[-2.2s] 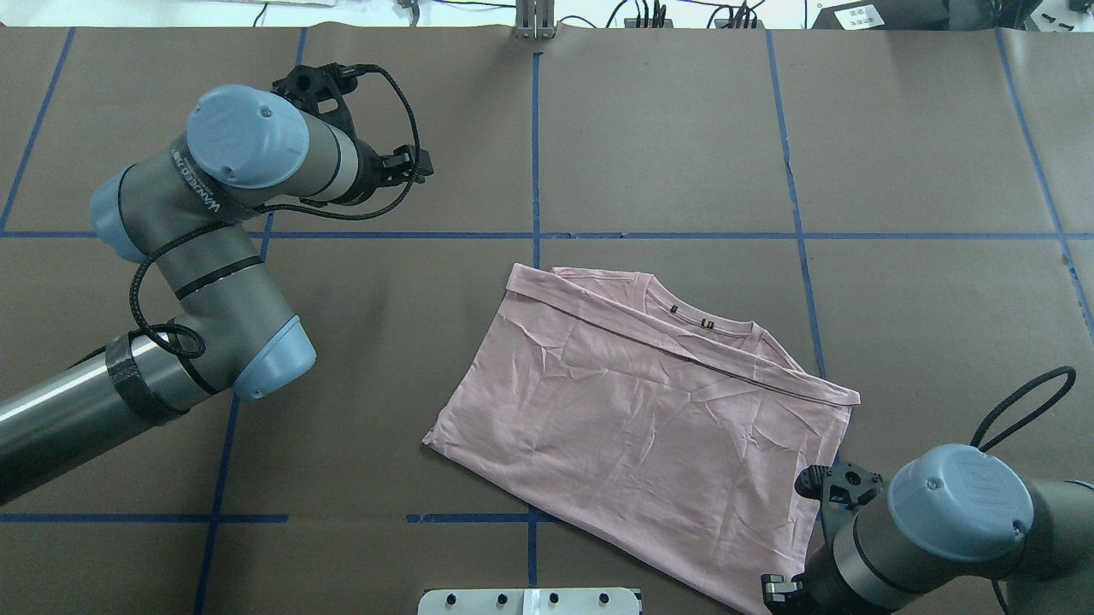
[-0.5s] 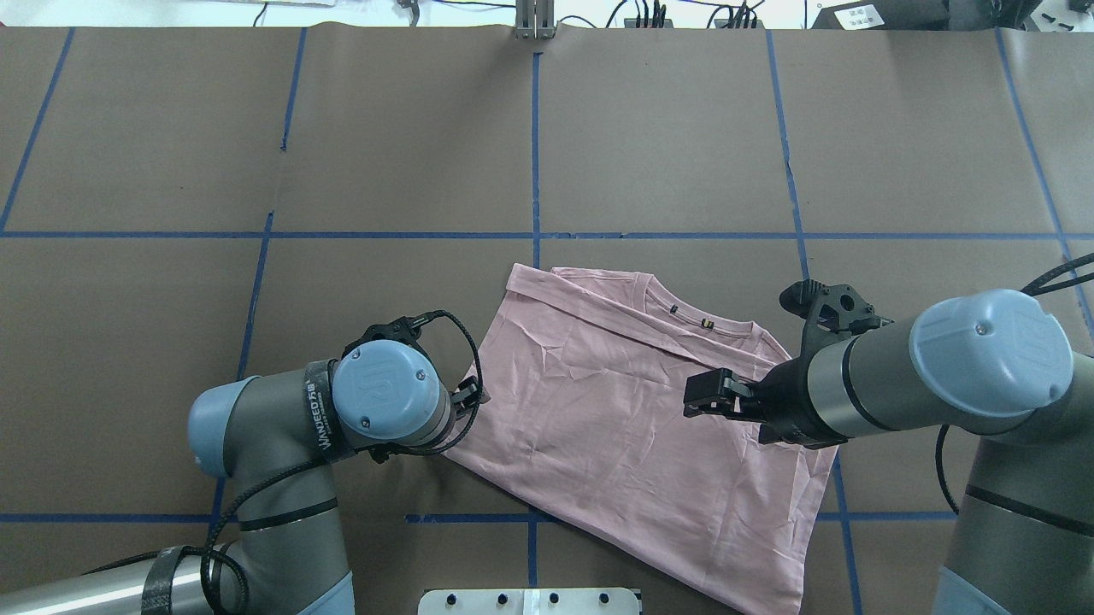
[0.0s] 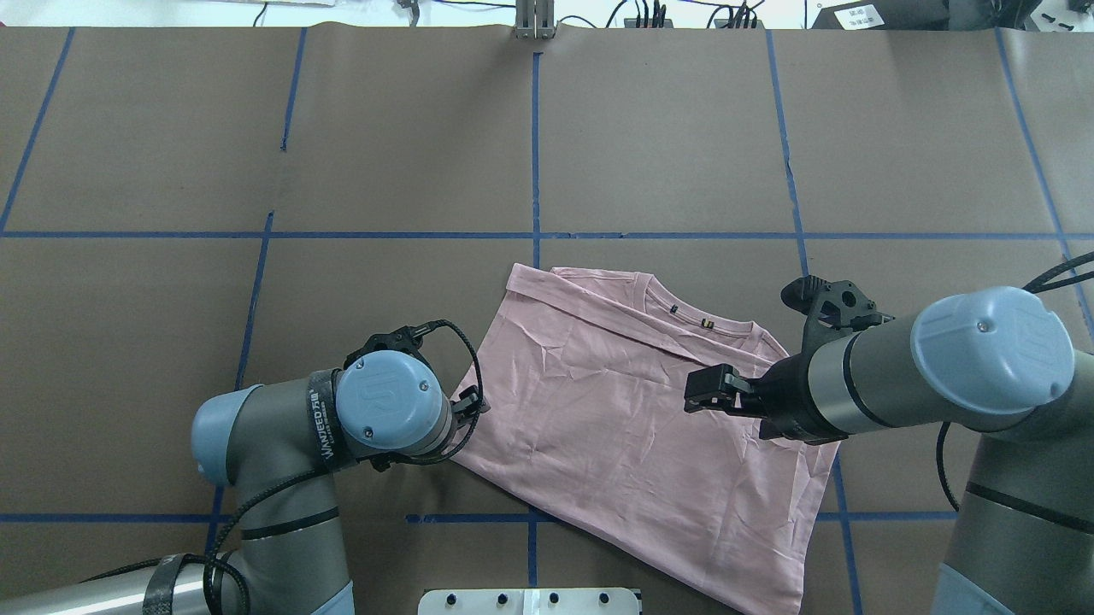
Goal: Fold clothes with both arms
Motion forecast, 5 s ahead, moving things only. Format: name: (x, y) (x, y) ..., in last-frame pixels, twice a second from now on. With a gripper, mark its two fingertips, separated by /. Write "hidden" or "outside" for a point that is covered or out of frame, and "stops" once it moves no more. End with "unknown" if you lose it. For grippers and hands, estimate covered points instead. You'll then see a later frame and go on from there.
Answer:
pink shirt: (650, 424) (650, 424) (650, 424) (640, 415) (606, 385) (571, 354) (549, 326) (534, 300) (529, 291) stops
robot's left gripper: (409, 449)/(467, 417) (414, 450)/(464, 423) (439, 439)/(443, 436) (439, 426)/(440, 425) (418, 358)/(419, 357) (419, 245)/(419, 244) (416, 169)/(417, 168) (443, 132)/(444, 132) (446, 122)/(448, 121) (423, 132)/(461, 120) (380, 196)/(433, 171)
robot's right gripper: (690, 404)/(758, 429) (690, 402)/(758, 426) (693, 397)/(761, 422) (695, 394)/(763, 419) (697, 391)/(764, 416) (703, 377)/(770, 404) (705, 373)/(772, 400) (707, 370)/(774, 397) (707, 371)/(774, 398) (708, 364)/(774, 391) (694, 353)/(760, 380)

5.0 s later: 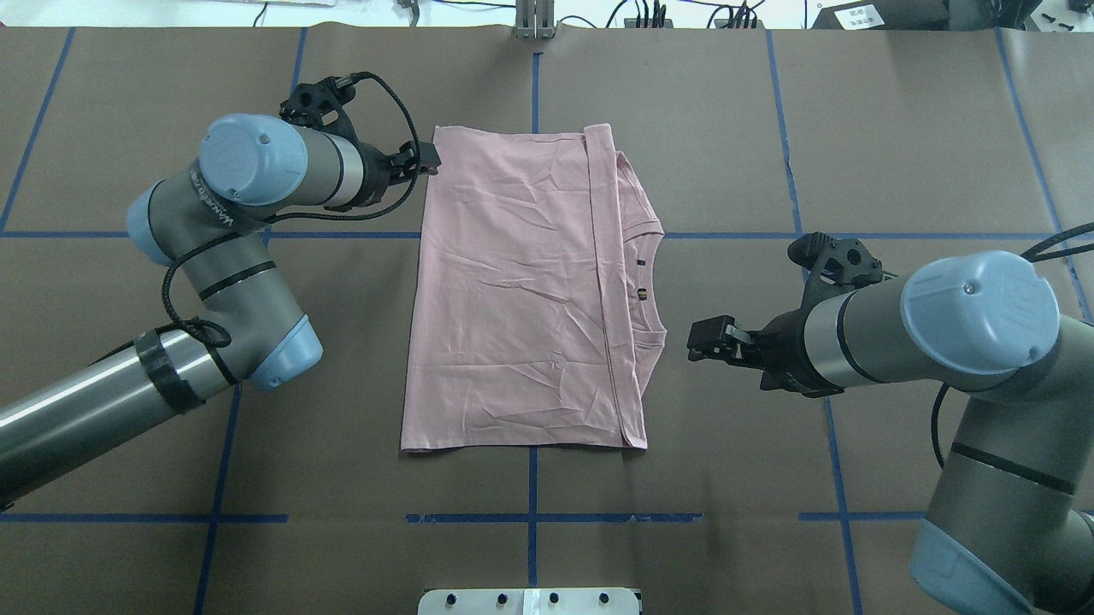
robot's left gripper: (380, 198)/(433, 173) (376, 329)/(435, 298) (385, 425)/(442, 388) (375, 461)/(433, 424) (378, 463)/(431, 429) (398, 450)/(419, 437) (409, 446)/(417, 441) (413, 440)/(414, 439) (412, 433)/(413, 433) stops
robot's right gripper: (694, 353)/(760, 380) (693, 352)/(758, 378) (689, 351)/(754, 378) (685, 350)/(750, 376) (686, 348)/(752, 374) (689, 345)/(754, 371) (692, 343)/(757, 370) (688, 348)/(752, 375) (649, 363)/(713, 393) (611, 386)/(673, 420) (594, 389)/(652, 423)

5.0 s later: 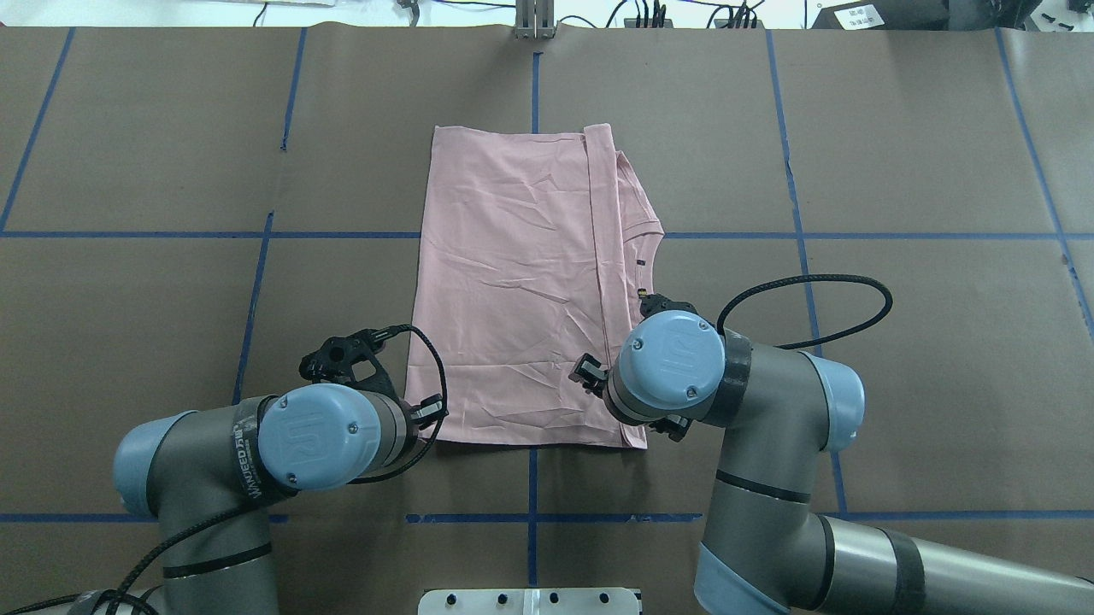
pink shirt: (528, 289) (528, 289) (528, 289) (528, 289) (531, 289) (532, 289) (532, 289) (529, 305) (519, 352) (519, 356) (523, 337)
robot's left gripper: (411, 425)/(412, 425) (410, 425)/(412, 425) (410, 425)/(412, 424) (410, 425)/(411, 424) (411, 425)/(412, 424) (411, 425)/(412, 424) (413, 425)/(414, 425) (409, 451)/(410, 451) (400, 517)/(402, 517) (404, 515)/(406, 514) (414, 448)/(415, 448)
robot's right gripper: (594, 389)/(652, 423) (592, 392)/(648, 425) (593, 402)/(649, 434) (597, 407)/(646, 435) (609, 415)/(630, 427) (613, 415)/(621, 420) (612, 409)/(616, 411) (612, 415)/(616, 417) (616, 459)/(621, 461) (612, 452)/(616, 454) (602, 401)/(606, 403)

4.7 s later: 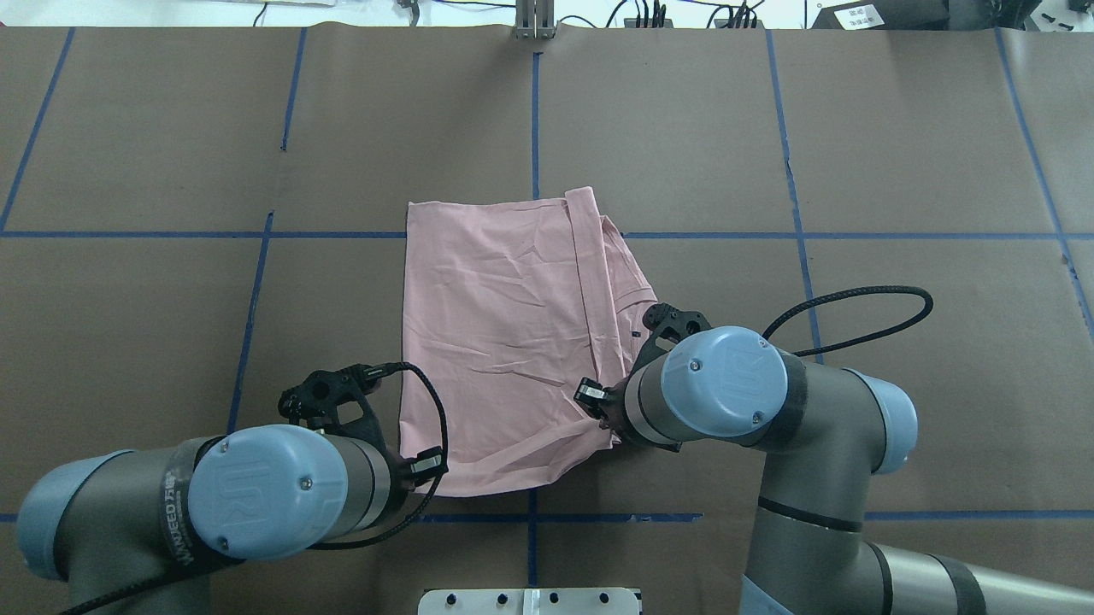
pink shirt: (521, 343) (525, 331) (528, 319) (527, 305) (525, 272) (526, 257) stops
robot's left gripper: (408, 479)/(409, 479) (414, 430)/(415, 430) (409, 401)/(410, 401) (410, 373)/(412, 373) (398, 250)/(400, 249) (362, 192)/(388, 178) (329, 177)/(385, 152) (225, 126)/(289, 113) (34, 97)/(108, 110) outside outside
robot's right gripper: (606, 422)/(611, 425) (603, 388)/(607, 390) (612, 362)/(615, 364) (598, 308)/(601, 310) (580, 207)/(584, 210) (567, 141)/(585, 153) (584, 91)/(636, 120) (720, 89)/(782, 97) (914, 129)/(985, 121) outside outside

